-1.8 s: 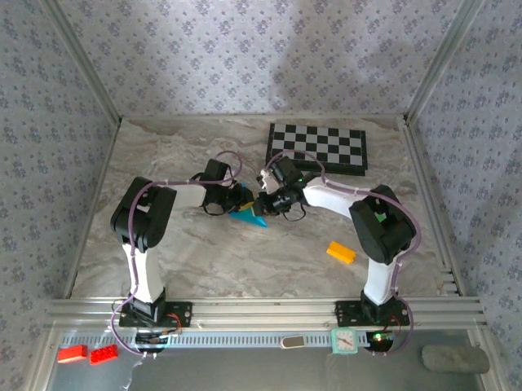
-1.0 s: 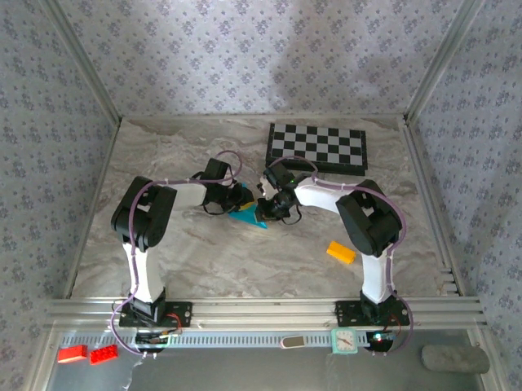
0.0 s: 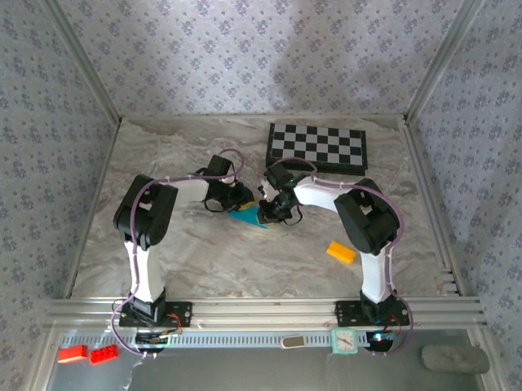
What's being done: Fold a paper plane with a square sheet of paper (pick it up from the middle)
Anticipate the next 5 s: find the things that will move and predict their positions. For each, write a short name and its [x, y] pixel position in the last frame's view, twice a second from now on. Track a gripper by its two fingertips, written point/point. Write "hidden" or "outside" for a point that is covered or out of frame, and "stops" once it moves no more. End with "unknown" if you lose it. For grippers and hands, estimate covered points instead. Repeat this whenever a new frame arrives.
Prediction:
robot's left gripper: [250, 205]/[253, 203] [249, 205]/[253, 203] [250, 205]/[253, 203] [250, 205]/[253, 203] [249, 203]/[251, 201] [247, 205]/[248, 205] [249, 211]/[250, 210] [242, 207]/[243, 207] [226, 198]/[227, 197] [216, 187]/[217, 186] [240, 198]/[241, 197]
robot's right gripper: [262, 223]/[264, 223] [270, 230]/[272, 230] [262, 215]/[263, 215] [254, 213]/[255, 213] [256, 217]/[256, 217] stops

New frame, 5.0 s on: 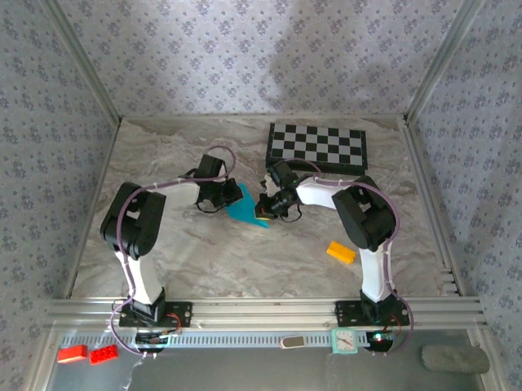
robot's left gripper: [240, 198]/[241, 197] [239, 200]/[239, 200] [239, 200]/[239, 200] [239, 200]/[239, 200] [240, 200]/[240, 200] [241, 199]/[242, 199] [235, 186]/[246, 179] [196, 212]/[214, 195] [189, 218]/[206, 200] stops
robot's right gripper: [258, 217]/[258, 218] [257, 215]/[257, 215] [248, 209]/[249, 209] [246, 210]/[247, 210] [254, 217]/[254, 217] [273, 231]/[273, 231] [271, 214]/[278, 214] [259, 203]/[267, 204] [249, 202]/[255, 202] [245, 198]/[250, 198] [251, 199]/[258, 199]

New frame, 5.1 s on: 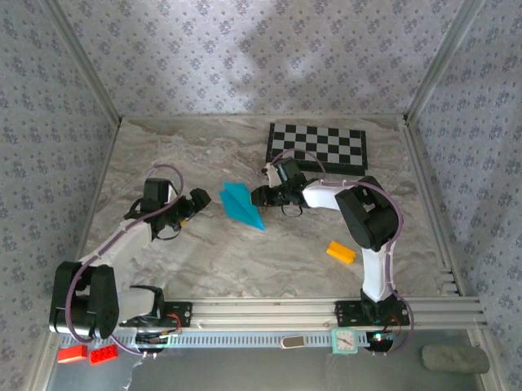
teal folded paper: [241, 205] [237, 197] [232, 190] [228, 180] [224, 172] [224, 169] [226, 168] [228, 173] [225, 179] [222, 186] [223, 189]
robot's left gripper: [190, 216]/[208, 200] [192, 214]/[209, 198] [204, 200]/[217, 186] [225, 184]/[231, 176] [226, 184]/[231, 176] [230, 177]/[233, 173] [231, 174]/[232, 173] [228, 184]/[229, 183] [215, 192]/[216, 192] [213, 198]/[214, 198] [223, 200]/[227, 203]
robot's right gripper: [252, 200]/[259, 199] [249, 201]/[251, 200] [243, 188]/[243, 188] [235, 175]/[235, 176] [233, 169]/[233, 169] [233, 165]/[233, 166] [232, 163]/[233, 166] [267, 160]/[273, 166] [293, 170]/[308, 174] [304, 176]/[320, 181] [308, 178]/[323, 183]

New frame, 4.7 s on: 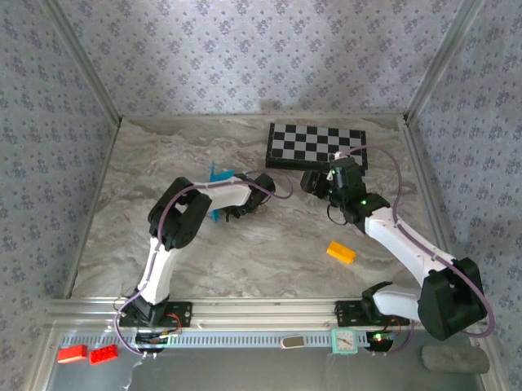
teal folded paper: [221, 188] [224, 190] [227, 191] [230, 193] [234, 194] [248, 201] [261, 210] [261, 212] [258, 213] stops
robot's left gripper: [218, 200]/[219, 201] [225, 202]/[231, 206] [243, 209]/[255, 211] [232, 208]/[249, 206] [223, 205]/[239, 200] [239, 210]/[252, 206] [252, 224]/[260, 221] [251, 220]/[257, 218] [247, 223]/[253, 219] stops
robot's right gripper: [306, 178]/[321, 183] [309, 177]/[324, 183] [312, 177]/[327, 184] [306, 181]/[320, 188] [300, 184]/[314, 191] [288, 190]/[302, 196] [278, 204]/[288, 212] [271, 213]/[280, 221] [268, 212]/[277, 220] [263, 216]/[272, 224] [260, 214]/[268, 221]

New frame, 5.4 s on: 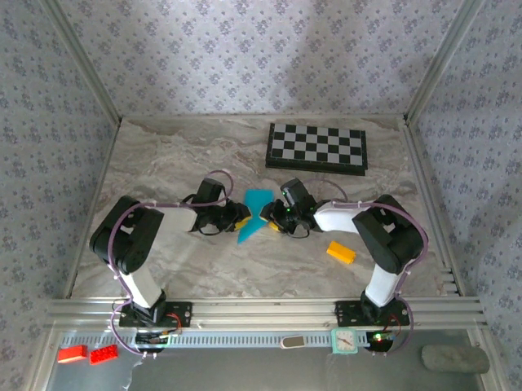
teal folded paper: [255, 212] [255, 211] [255, 210] [258, 207] [268, 200] [273, 201] [274, 202] stops
robot's left gripper: [245, 222]/[250, 217] [245, 222]/[250, 217] [245, 222]/[249, 216] [239, 221]/[246, 214] [239, 213]/[257, 216] [250, 214]/[265, 226] [259, 213]/[270, 224] [263, 218]/[269, 225] stops
robot's right gripper: [263, 216]/[270, 223] [260, 214]/[266, 219] [260, 218]/[263, 222] [262, 213]/[262, 213] [273, 208]/[273, 209] [275, 210]/[275, 210] [275, 212]/[276, 213] [277, 210]/[280, 215] [280, 211]/[285, 218] [279, 213]/[280, 215] [279, 213]/[279, 214]

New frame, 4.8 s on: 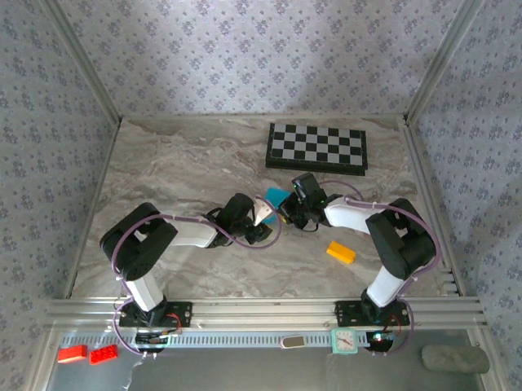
teal folded paper: [272, 205] [272, 205] [271, 206] [271, 207] [268, 209] [268, 210] [267, 211] [266, 212] stops
robot's left gripper: [263, 220]/[270, 229] [263, 219]/[269, 227] [263, 220]/[266, 224] [262, 222]/[263, 222] [260, 225]/[260, 225] stops
robot's right gripper: [279, 214]/[280, 214] [277, 212]/[277, 212] [276, 211]/[277, 213] [281, 202]/[289, 215] [293, 197]/[303, 210] [290, 198]/[300, 210] [277, 203]/[286, 211] [264, 206]/[272, 212] [257, 206]/[265, 212] [262, 203]/[269, 208] [263, 207]/[270, 212]

